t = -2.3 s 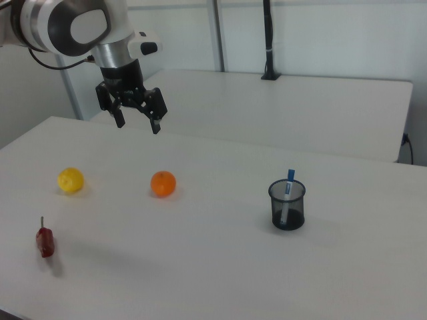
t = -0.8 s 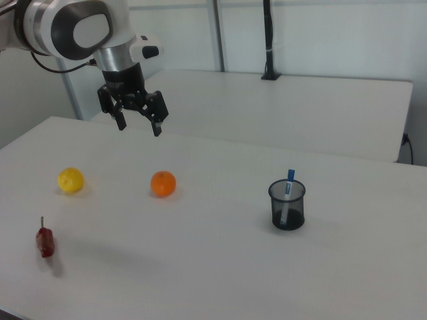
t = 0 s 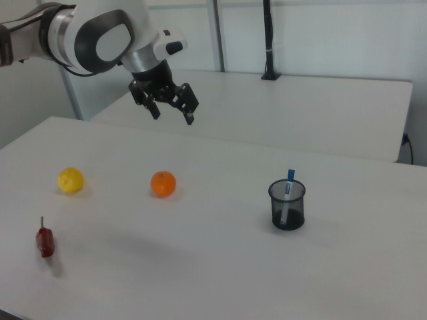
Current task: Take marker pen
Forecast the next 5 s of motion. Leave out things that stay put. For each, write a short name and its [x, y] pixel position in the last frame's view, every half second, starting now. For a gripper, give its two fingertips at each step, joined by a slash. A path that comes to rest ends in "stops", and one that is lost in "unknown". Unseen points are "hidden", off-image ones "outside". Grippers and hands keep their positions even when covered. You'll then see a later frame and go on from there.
blue and white marker pen: [288, 197] [288, 197] [288, 197] [288, 197] [288, 197] [288, 197] [288, 197] [289, 193] [291, 188] [279, 172] [264, 154]
gripper: [191, 122]/[160, 117] [225, 114]/[195, 110] [260, 127]/[232, 123] [284, 145]/[260, 141] [292, 161]/[273, 157] [299, 173]/[281, 169] [303, 177]/[286, 173] [301, 177]/[292, 175] [300, 169]/[295, 168] [308, 132]/[303, 131] [297, 110]/[291, 108]

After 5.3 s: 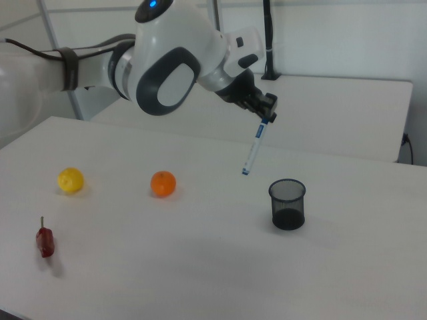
blue and white marker pen: [256, 144] [238, 182] [219, 220] [208, 249] [212, 263] [204, 261] [186, 250] [170, 246] [153, 242] [143, 239] [143, 239]
gripper: [274, 118]/[268, 116] [236, 164]/[230, 162] [224, 207]/[217, 205] [226, 234]/[220, 232] [231, 248]/[224, 247] [229, 248]/[223, 246] [198, 228]/[192, 226] [165, 215]/[160, 214] [160, 222]/[153, 220] [170, 220]/[143, 212] [162, 195]/[134, 187]

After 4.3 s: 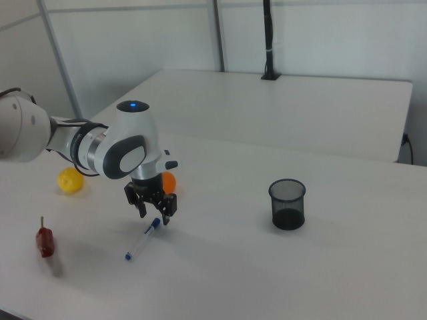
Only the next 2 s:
gripper: [167, 223]/[146, 217] [168, 211]/[141, 202] [147, 164]/[119, 154] [118, 139]/[91, 128] [126, 128]/[96, 120]

